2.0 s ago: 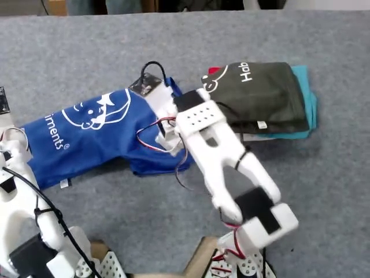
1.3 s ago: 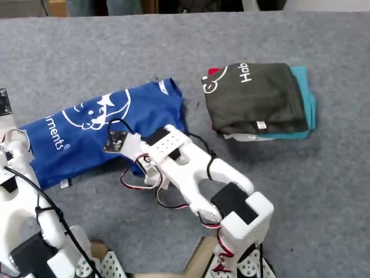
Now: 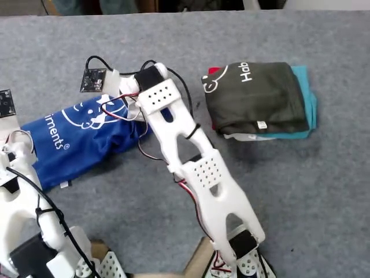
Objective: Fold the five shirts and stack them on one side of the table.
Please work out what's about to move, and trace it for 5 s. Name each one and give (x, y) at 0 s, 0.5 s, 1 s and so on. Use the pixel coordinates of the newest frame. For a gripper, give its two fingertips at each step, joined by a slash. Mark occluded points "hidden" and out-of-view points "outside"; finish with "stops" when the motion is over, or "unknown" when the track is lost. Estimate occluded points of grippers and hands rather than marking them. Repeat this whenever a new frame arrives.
blue printed T-shirt: (97, 130) (96, 129) (96, 129) (96, 129) (96, 129) (96, 129) (96, 129) (96, 129) (92, 131) (64, 140) (69, 137)
left gripper: (18, 149)/(27, 148) (19, 149)/(28, 148) (19, 149)/(28, 148) (19, 149)/(28, 148) (19, 149)/(28, 148) (19, 149)/(28, 148) (12, 155)/(26, 149) (13, 173)/(36, 156) (14, 159)/(18, 155) outside outside
right gripper: (127, 111)/(129, 106) (124, 94)/(127, 90) (116, 108)/(122, 100) (108, 108)/(117, 98) (109, 112)/(119, 102) (109, 112)/(119, 101) (107, 105)/(118, 95) (119, 86)/(131, 75) (123, 82)/(135, 72) (159, 62)/(173, 54) (183, 57)/(198, 52)

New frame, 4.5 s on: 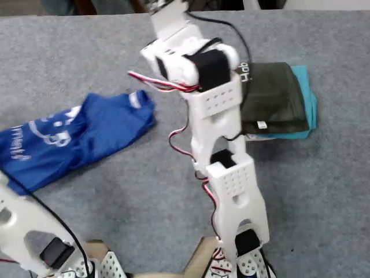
blue printed T-shirt: (64, 140) (69, 137) (74, 135) (78, 134) (81, 135) (83, 136) (83, 137) (86, 128) (95, 118) (100, 114) (101, 115)
left gripper: outside outside outside (84, 105)/(92, 105) outside outside outside outside outside outside (52, 113)/(68, 111)
right gripper: (159, 62)/(173, 54) (183, 57)/(198, 52) (208, 53)/(224, 49) (206, 57)/(222, 53) (164, 76)/(179, 69) (122, 94)/(136, 84) (92, 128)/(106, 115) (100, 125)/(110, 116) (115, 103)/(123, 98) (130, 92)/(141, 86) (160, 75)/(172, 70)

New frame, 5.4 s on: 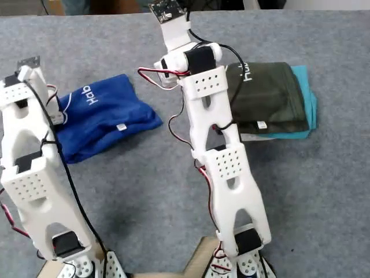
blue printed T-shirt: (99, 117) (98, 118) (97, 119) (90, 128) (86, 133) (86, 133) (86, 133) (87, 133) (87, 131) (94, 121) (129, 99)
left gripper: (54, 123)/(62, 120) (36, 129)/(46, 125) (56, 136)/(64, 132) (57, 151)/(65, 148) (38, 136)/(49, 132) outside outside outside outside outside outside
right gripper: (166, 73)/(178, 69) (156, 79)/(168, 74) (158, 77)/(171, 73) (163, 75)/(175, 71) (136, 97)/(149, 92) (113, 115)/(130, 109) (106, 120)/(127, 115) (104, 127)/(125, 123) (110, 128)/(122, 125) (119, 110)/(126, 109) (150, 84)/(157, 84)

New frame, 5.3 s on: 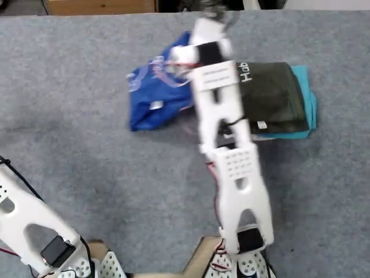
blue printed T-shirt: (169, 84) (244, 83) (256, 87) stops
left gripper: outside outside outside outside (54, 129)/(64, 128) (75, 177)/(83, 178) (70, 185)/(78, 186) (78, 185)/(86, 186) (84, 185)/(91, 186) stops
right gripper: (188, 68)/(195, 69) (273, 66)/(280, 69) (290, 80)/(300, 85) (299, 86)/(312, 91) (277, 133)/(291, 136) (250, 171)/(264, 171) (246, 183)/(259, 182) stops

